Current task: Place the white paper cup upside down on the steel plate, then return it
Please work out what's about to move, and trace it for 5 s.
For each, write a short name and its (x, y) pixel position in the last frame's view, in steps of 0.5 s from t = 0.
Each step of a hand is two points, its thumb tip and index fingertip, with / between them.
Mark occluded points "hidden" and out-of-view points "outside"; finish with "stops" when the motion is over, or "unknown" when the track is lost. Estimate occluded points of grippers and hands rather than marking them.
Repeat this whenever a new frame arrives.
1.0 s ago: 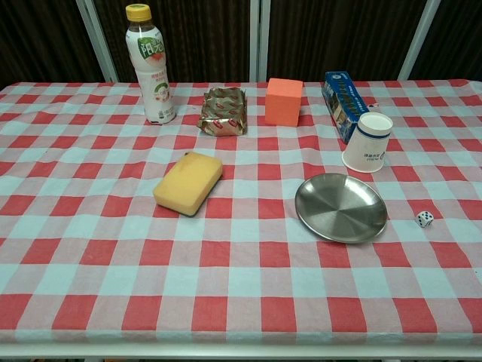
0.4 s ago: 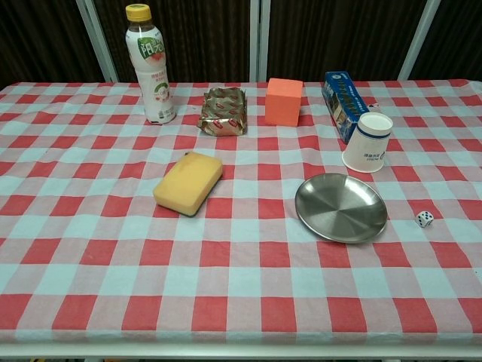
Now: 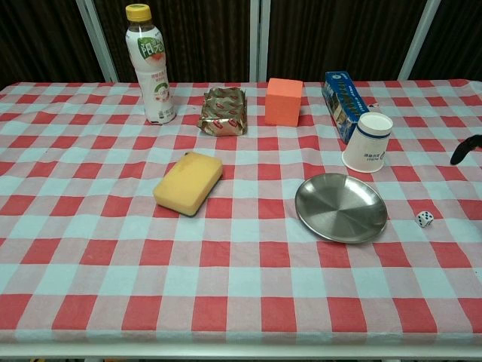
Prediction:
white die: (424, 219) (424, 219) (421, 217) (370, 197) (328, 198) (320, 192) (320, 192) (320, 192) (320, 192) (320, 192) hidden
white paper cup: (368, 143) (368, 143) (368, 143) (368, 143) (368, 143) (368, 143) (367, 143) (367, 143) (372, 134) (350, 167) (331, 187)
five-fingered robot hand: (480, 189)/(453, 162) (438, 227)/(416, 206) (423, 225)/(413, 211) (372, 205)/(361, 192) (357, 179)/(336, 150) (399, 132)/(374, 82) (405, 137)/(395, 97) (374, 149)/(364, 114) (378, 139)/(371, 104) (359, 175)/(340, 143) (340, 193)/(319, 163)

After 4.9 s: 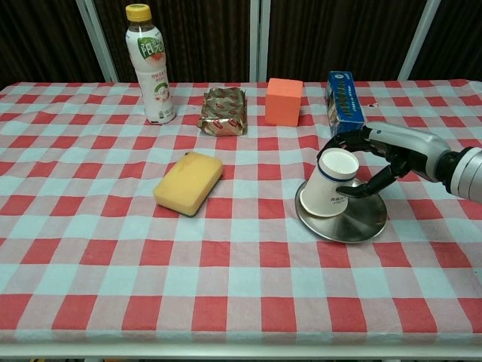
white paper cup: (329, 184) (337, 199) (336, 201) (339, 191) (340, 197) (341, 199) (337, 205) (334, 206) (333, 204) (334, 197) (335, 173)
round steel plate: (341, 208) (345, 216) (342, 216) (344, 205) (341, 212) (340, 213) (339, 215) (338, 216) (336, 217) (335, 221) (336, 216)
five-fingered robot hand: (338, 190)/(318, 160) (346, 207)/(322, 173) (345, 209)/(320, 178) (348, 200)/(324, 169) (351, 206)/(325, 176) (352, 208)/(324, 178) (349, 215)/(319, 183) (346, 214)/(317, 183) (345, 212)/(316, 182) (346, 206)/(319, 175) (349, 183)/(320, 149)

